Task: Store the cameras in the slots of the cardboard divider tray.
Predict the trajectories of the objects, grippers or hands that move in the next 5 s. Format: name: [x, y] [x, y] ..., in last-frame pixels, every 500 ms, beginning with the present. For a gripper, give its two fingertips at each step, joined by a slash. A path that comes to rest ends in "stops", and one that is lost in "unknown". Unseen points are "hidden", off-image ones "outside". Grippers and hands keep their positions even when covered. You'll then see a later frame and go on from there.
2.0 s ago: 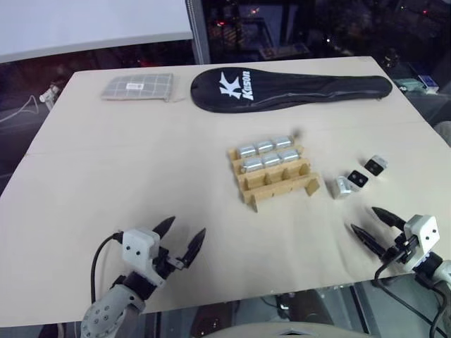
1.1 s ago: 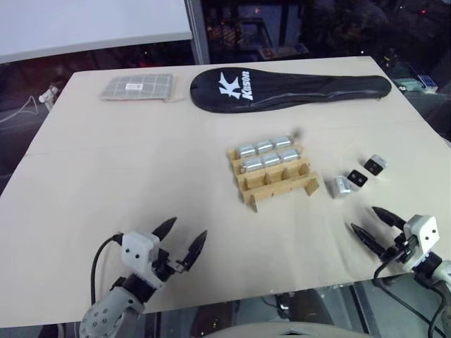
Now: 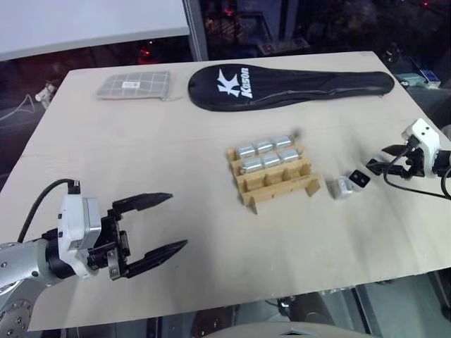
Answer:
small silver and black camera: [377, 165] [373, 163] [342, 132] [264, 149] [257, 177] [255, 181] stops
small silver and black camera: [359, 180] [356, 179] [349, 176] [357, 180] stops
small silver camera: [342, 187] [339, 187] [333, 184] [340, 187] [338, 186] [339, 186] [340, 186] [340, 187] [340, 186] [342, 184] [336, 186]
left gripper: [173, 195]/[188, 241] [178, 191]/[192, 237] [179, 188]/[192, 234] [173, 191]/[185, 234] [168, 196]/[182, 240] [167, 198]/[179, 243] [165, 198]/[177, 242] [166, 197]/[177, 242] [170, 192]/[178, 237] [173, 191]/[181, 236] [174, 192]/[182, 236]
right gripper: [366, 165]/[381, 150] [371, 166]/[378, 156] [343, 135]/[349, 123] [268, 156]/[263, 142] [258, 183]/[254, 168] [254, 183]/[250, 164] [259, 180]/[251, 155] [285, 168]/[283, 139] [338, 180]/[347, 161] [350, 174]/[363, 159] [348, 174]/[359, 158]

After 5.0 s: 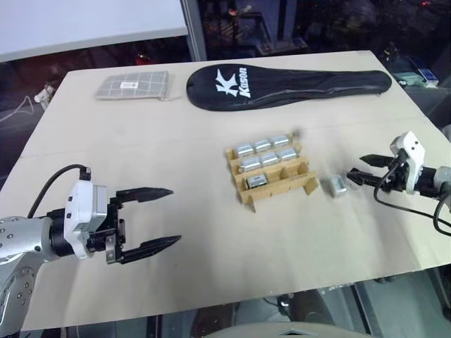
small silver and black camera: [356, 177] [356, 178] [355, 178] [357, 178] [357, 177] [319, 173] [271, 172] [247, 173] [247, 174] [256, 175] [269, 161]
small silver camera: [336, 186] [324, 192] [323, 192] [323, 192] [323, 192] hidden hidden hidden hidden hidden [332, 194]
left gripper: [174, 192]/[182, 236] [175, 189]/[183, 234] [175, 189]/[183, 234] [175, 189]/[183, 234] [175, 190]/[183, 234] [197, 174]/[208, 212] [221, 157]/[237, 184] [235, 155]/[246, 172] [243, 163]/[247, 170] [252, 163]/[256, 171] [266, 153]/[272, 161]
right gripper: [348, 174]/[359, 158] [349, 178]/[362, 162] [349, 183]/[362, 166] [347, 187]/[359, 171] [350, 184]/[360, 171] [313, 182]/[319, 165] [268, 183]/[269, 161] [247, 184]/[244, 160] [248, 187]/[246, 157] [259, 192]/[261, 151] [330, 213]/[346, 184]

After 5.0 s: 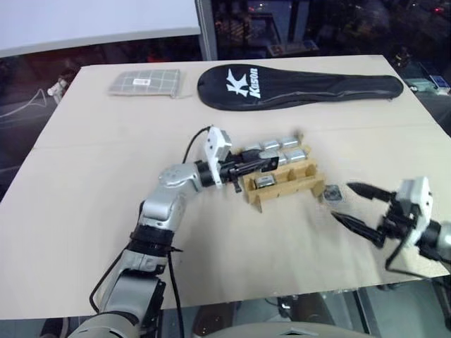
small silver and black camera: [264, 182] [262, 182] [262, 182] hidden hidden [262, 182] [259, 181] stops
small silver and black camera: [269, 161] [279, 165] [281, 167] [284, 168] [284, 170] [282, 175] [280, 175] [277, 174] stops
small silver camera: [332, 194] [328, 192] [328, 192] [328, 192] [328, 192] [328, 192] [324, 190] [322, 187] [327, 177] [331, 167] [274, 165]
left gripper: [266, 153]/[272, 161] [278, 157]/[282, 166] [279, 159]/[284, 170] [282, 161]/[288, 171] [281, 164]/[288, 173] [271, 152]/[285, 180] [211, 179]/[214, 217] [204, 177]/[208, 223] [211, 163]/[220, 202] [219, 148]/[232, 182] [246, 149]/[259, 175]
right gripper: [330, 213]/[346, 184] [365, 239]/[378, 205] [371, 239]/[383, 205] [370, 239]/[384, 206] [371, 237]/[386, 205] [369, 234]/[385, 203] [312, 217]/[333, 195] [307, 197]/[335, 184] [313, 185]/[335, 169] [320, 173]/[334, 154] [276, 175]/[271, 147]

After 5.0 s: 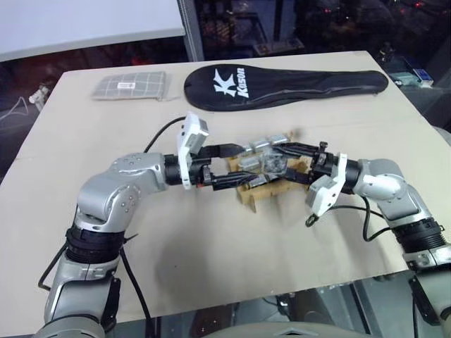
small silver camera: [274, 165] [258, 175] [260, 174] [275, 155] [293, 148] [300, 156] [302, 159] [302, 160] [302, 162] [300, 165] [297, 168]
left gripper: [246, 149]/[259, 175] [254, 158]/[264, 179] [257, 163]/[264, 174] [272, 146]/[278, 156] [290, 140]/[296, 150] [298, 148]/[304, 158] [300, 151]/[306, 161] [300, 152]/[306, 162] [300, 154]/[307, 164] [283, 146]/[294, 164] [263, 137]/[278, 163]
right gripper: [276, 175]/[271, 147] [259, 186]/[255, 160] [258, 188]/[256, 153] [306, 211]/[321, 178] [346, 230]/[369, 205] [352, 231]/[376, 208] [352, 229]/[375, 205] [352, 227]/[375, 202] [352, 225]/[375, 200] stops

